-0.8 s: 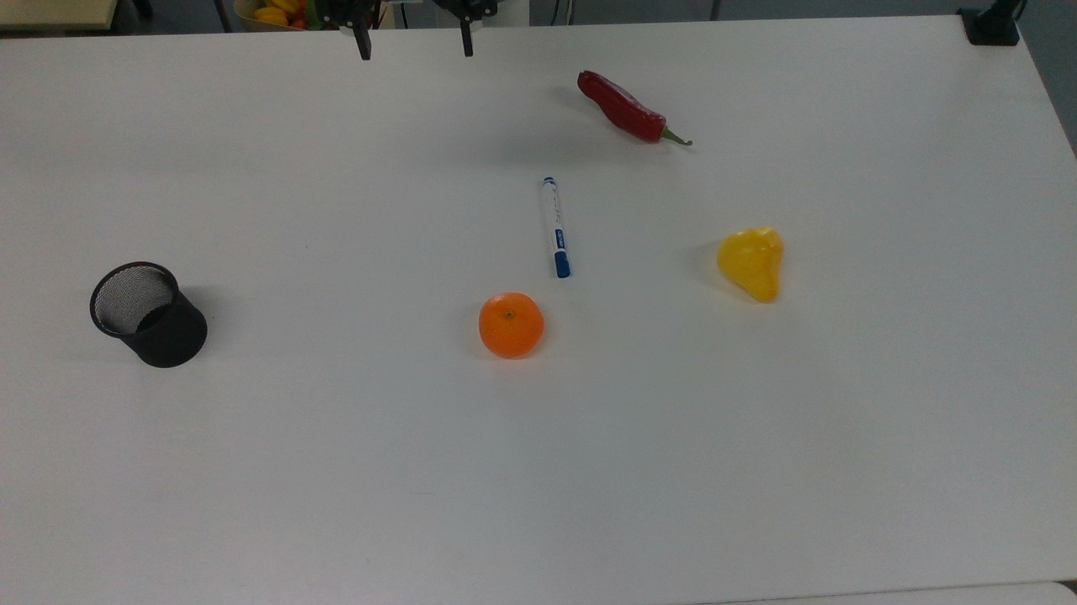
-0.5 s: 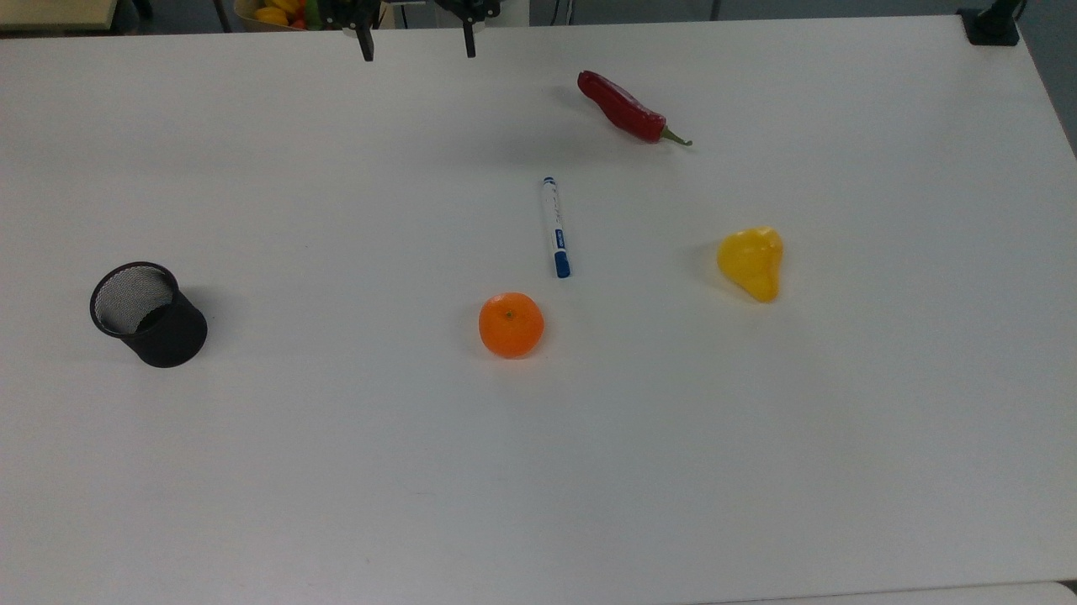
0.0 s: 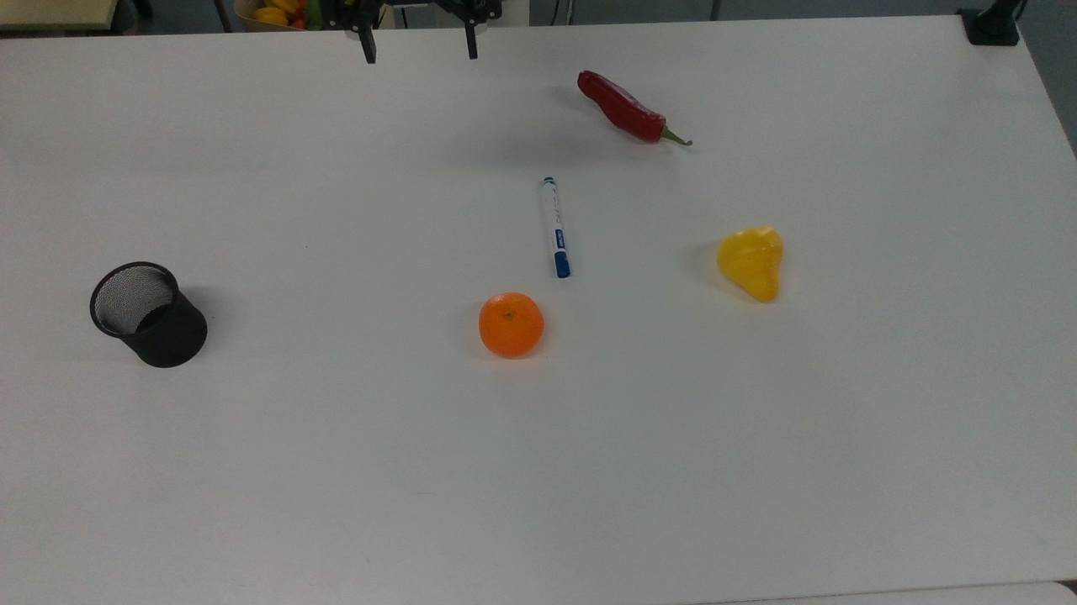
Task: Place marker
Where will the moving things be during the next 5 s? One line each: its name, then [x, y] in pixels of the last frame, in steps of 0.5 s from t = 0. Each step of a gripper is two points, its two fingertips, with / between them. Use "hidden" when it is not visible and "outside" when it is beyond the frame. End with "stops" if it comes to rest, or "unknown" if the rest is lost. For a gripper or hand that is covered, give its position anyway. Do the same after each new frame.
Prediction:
white marker with blue cap: [557, 227] [557, 227] [557, 227] [557, 227] [557, 227] [553, 228] [547, 227] [539, 206] [513, 129] [460, 52] [357, 33]
black two-finger gripper: [372, 62]/[475, 57] [456, 104]/[547, 89] [493, 171]/[575, 159] [506, 211]/[582, 201] [518, 237]/[579, 230] [530, 240]/[564, 236] [537, 238]/[556, 236] [530, 218]/[547, 216] [505, 143]/[524, 141] [451, 69]/[472, 68] [344, 52]/[367, 55]

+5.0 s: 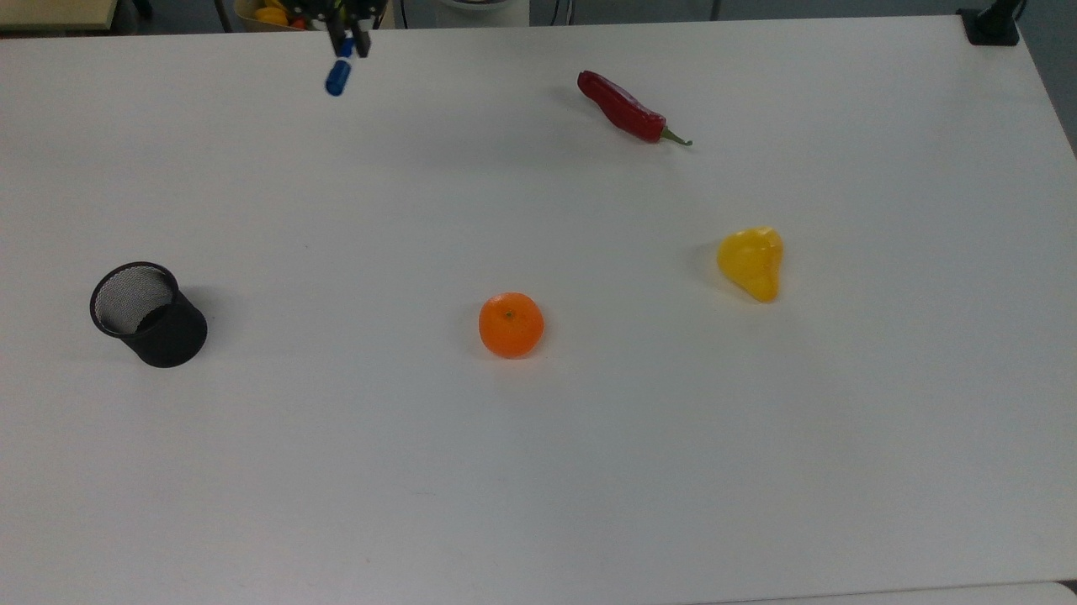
white marker with blue cap: [353, 34] [193, 137] [131, 217] [94, 283] [108, 300] [122, 304] [146, 314] stops
black two-finger gripper: [340, 52]/[363, 55] [181, 138]/[203, 148] [120, 217]/[140, 228] [82, 283]/[100, 294] [96, 300]/[113, 310] [91, 294]/[124, 309] [69, 279]/[143, 309] [51, 251]/[133, 286] [55, 150]/[143, 182] [194, 35]/[286, 47] [338, 21]/[439, 19]

